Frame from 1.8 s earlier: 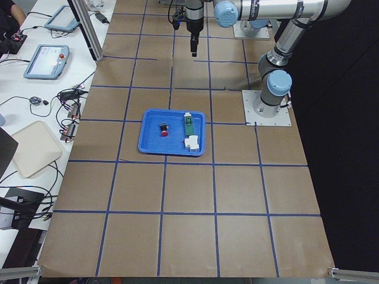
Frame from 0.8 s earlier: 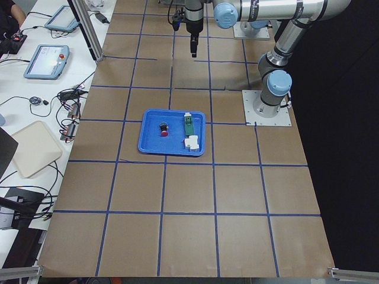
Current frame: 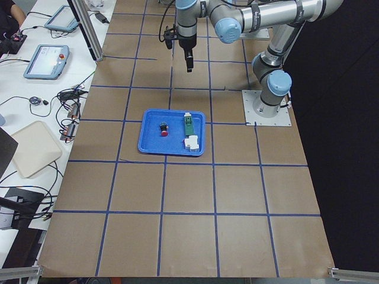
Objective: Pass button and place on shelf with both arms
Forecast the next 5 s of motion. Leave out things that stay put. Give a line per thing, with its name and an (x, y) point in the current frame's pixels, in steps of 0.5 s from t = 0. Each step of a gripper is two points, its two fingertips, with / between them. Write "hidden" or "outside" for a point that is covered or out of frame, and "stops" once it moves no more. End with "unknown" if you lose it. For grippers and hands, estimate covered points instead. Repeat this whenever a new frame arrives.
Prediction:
robot's left gripper: (189, 74)/(187, 61) (185, 103)/(175, 89) (181, 123)/(166, 112) (172, 132)/(156, 124) (170, 136)/(153, 132) (168, 133)/(151, 133) (168, 130)/(152, 132) (169, 131)/(153, 132) (170, 131)/(154, 133) (170, 132)/(154, 133) (166, 132)/(159, 132)

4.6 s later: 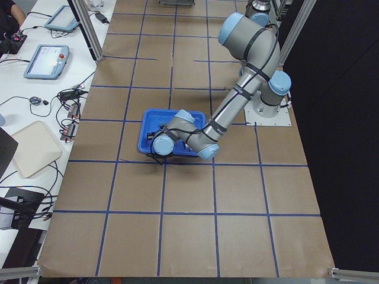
robot's left gripper: (170, 132)/(154, 133) (166, 132)/(159, 132) (166, 128)/(159, 129) (164, 113)/(156, 112) (163, 71)/(156, 70) (170, 35)/(163, 35) (172, 19)/(166, 20) (177, 17)/(171, 18) (180, 14)/(173, 14) (183, 11)/(176, 12) (183, 10)/(177, 11)
robot's right gripper: outside outside outside outside outside outside outside outside (187, 1)/(173, 1) (188, 3)/(173, 4) (189, 5)/(175, 5)

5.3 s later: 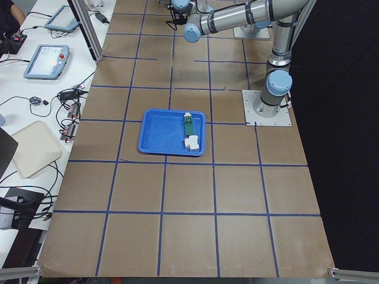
robot's left gripper: (183, 10)/(177, 11) (184, 9)/(177, 10) (184, 9)/(177, 9) (184, 8)/(177, 8) (186, 8)/(171, 9) (173, 28)/(157, 26) (173, 60)/(159, 52) (176, 66)/(168, 55) (179, 54)/(176, 42) (180, 55)/(178, 43) (189, 54)/(189, 42)
robot's right gripper: (189, 6)/(175, 6) (188, 7)/(175, 7) (185, 8)/(178, 8) (184, 8)/(178, 8) (182, 6)/(176, 6) outside outside outside outside outside outside

